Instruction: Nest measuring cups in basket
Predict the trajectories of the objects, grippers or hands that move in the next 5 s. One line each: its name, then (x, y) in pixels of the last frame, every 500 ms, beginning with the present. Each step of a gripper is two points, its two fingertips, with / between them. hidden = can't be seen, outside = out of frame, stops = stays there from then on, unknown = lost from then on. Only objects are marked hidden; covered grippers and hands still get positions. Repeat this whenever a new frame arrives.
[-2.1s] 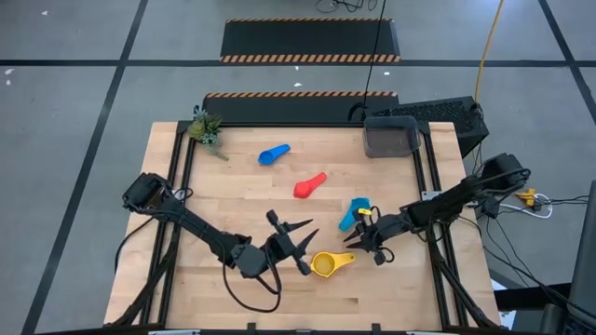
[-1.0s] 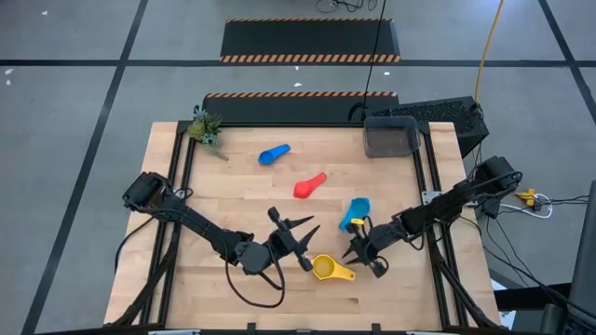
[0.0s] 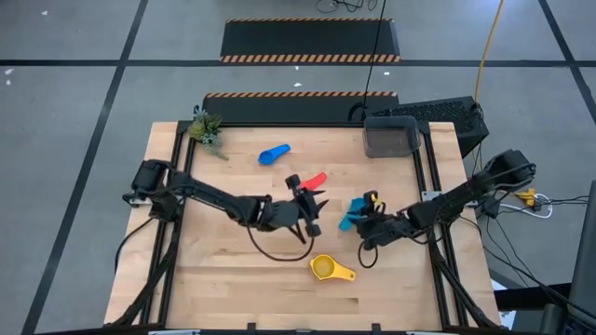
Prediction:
robot's left gripper: (325, 190)/(328, 199) (321, 184)/(324, 192) (321, 202)/(321, 210) (328, 214)/(327, 222) (340, 214)/(339, 222) (334, 205)/(333, 213) (334, 203)/(333, 210) (337, 201)/(336, 209) (341, 207)/(340, 215) (345, 213)/(344, 221) (338, 201)/(338, 209)
robot's right gripper: (348, 218)/(348, 213) (347, 239)/(348, 230) (350, 247)/(352, 240) (347, 251)/(349, 245) (350, 232)/(354, 229) (350, 228)/(355, 226) (348, 224)/(353, 222) stops

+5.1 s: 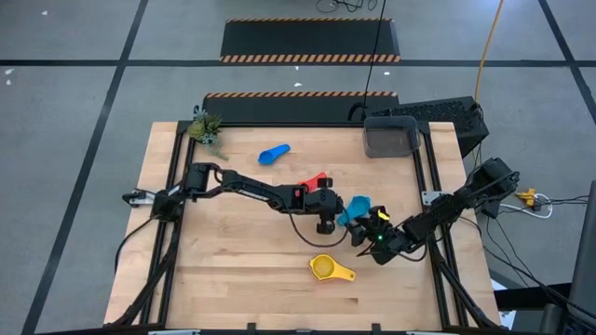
light blue measuring cup: (356, 209) (355, 209) (355, 209) (355, 209) (350, 213) (349, 220) (349, 230) (350, 249) (356, 262) (358, 268) (356, 268)
robot's left gripper: (340, 203)/(340, 211) (345, 211)/(345, 219) (348, 216)/(347, 223) (348, 216)/(347, 223) (342, 208)/(341, 216) (339, 202)/(339, 210) (330, 203)/(329, 211) (331, 227)/(327, 238) (334, 253)/(328, 257) (339, 265)/(332, 266) (337, 270)/(330, 271)
robot's right gripper: (344, 222)/(354, 218) (344, 223)/(354, 218) (344, 223)/(353, 218) (345, 223)/(352, 220) (349, 225)/(349, 225) (350, 235)/(350, 235) (358, 238)/(358, 238) (361, 260)/(361, 260) (372, 268)/(372, 268) stops

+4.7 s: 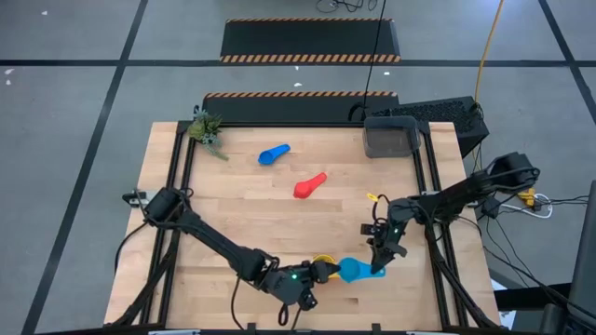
light blue measuring cup: (358, 270) (355, 267) (350, 261) (347, 254) (349, 256) (352, 260) (354, 263) (356, 265) (355, 263) (351, 261) (349, 265)
robot's left gripper: (340, 269)/(333, 270) (337, 269)/(330, 270) (335, 267)/(328, 269) (333, 262)/(326, 263) (334, 251)/(327, 252) (335, 255)/(333, 255) (339, 263)/(336, 263) (341, 268)/(340, 268) (339, 266)/(338, 266) (337, 266)/(337, 266) (336, 271)/(336, 271)
robot's right gripper: (370, 273)/(370, 273) (368, 270)/(368, 270) (363, 265)/(363, 265) (359, 259)/(359, 259) (360, 260)/(360, 260) (365, 263)/(365, 263) (367, 264)/(367, 264) (368, 263)/(368, 263) (361, 257)/(360, 257) (356, 251)/(351, 248) (355, 245)/(346, 239)

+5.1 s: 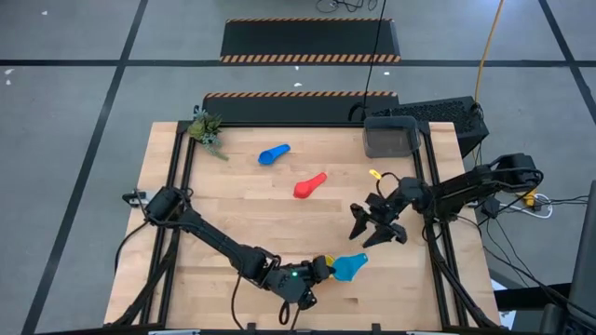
light blue measuring cup: (348, 266) (329, 256) (317, 247) (324, 244) (329, 245) (329, 248) (335, 246) (343, 239) (349, 234) stops
robot's left gripper: (335, 271)/(335, 271) (317, 263)/(317, 263) (296, 254)/(296, 254) (305, 248)/(305, 248) (308, 251)/(308, 251) (308, 252)/(308, 252) (310, 251)/(310, 251) (301, 225)/(307, 244) (313, 256)/(316, 279) (329, 301)/(328, 309) (326, 281)/(326, 286)
robot's right gripper: (361, 247)/(349, 239) (358, 234)/(351, 219) (365, 231)/(360, 215) (364, 233)/(364, 216) (356, 247)/(359, 231) (357, 247)/(357, 241) (357, 243)/(357, 243) (371, 235)/(371, 235) (379, 233)/(379, 233) stops

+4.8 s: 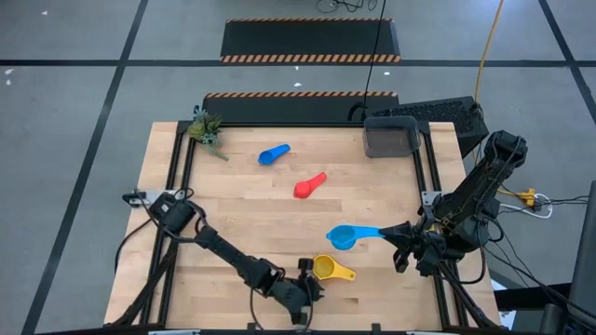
yellow measuring cup: (330, 268) (335, 250) (340, 234) (341, 233) (341, 233) (345, 222) stops
light blue measuring cup: (349, 235) (349, 235) (349, 226) (352, 237) (354, 247) (354, 244) (356, 253) (357, 270) (349, 247) stops
robot's left gripper: (324, 290)/(324, 295) (326, 260)/(326, 264) (326, 231)/(327, 235) (327, 251)/(327, 255) (336, 253)/(336, 258) (340, 239)/(340, 244) (336, 248)/(337, 252) (328, 243)/(329, 248) (320, 243)/(321, 248) (324, 239)/(325, 243) (332, 236)/(334, 240)
robot's right gripper: (380, 233)/(380, 233) (380, 233)/(380, 233) (376, 226)/(376, 226) (380, 234)/(380, 234) (382, 243)/(382, 243) (381, 242)/(381, 242) (389, 242)/(389, 242) (387, 267)/(387, 267) (382, 248)/(382, 248) (374, 241)/(374, 241) (375, 244)/(375, 244)

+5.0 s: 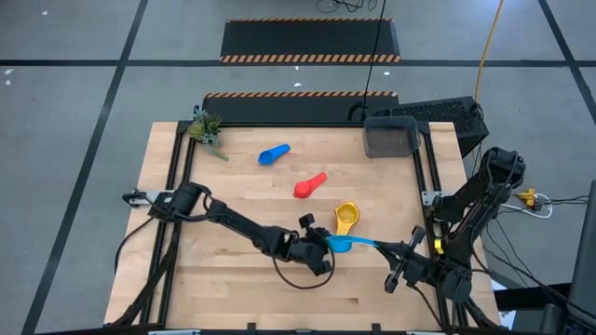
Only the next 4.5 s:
light blue measuring cup: (347, 243) (356, 261) (355, 260) (330, 223) (304, 187) (332, 198) (359, 209) stops
robot's left gripper: (332, 236)/(334, 240) (337, 240)/(339, 244) (318, 237)/(319, 241) (289, 208)/(291, 212) (272, 179)/(275, 183) (272, 180)/(276, 184) (275, 180)/(278, 184) (277, 180)/(280, 185) (277, 181)/(280, 185) (319, 200)/(321, 205)
robot's right gripper: (375, 244)/(375, 244) (384, 259)/(384, 259) (383, 256)/(383, 256) (374, 204)/(374, 204) (325, 189)/(326, 189) (343, 216)/(343, 216) (370, 210)/(370, 210) (367, 216)/(367, 216) stops

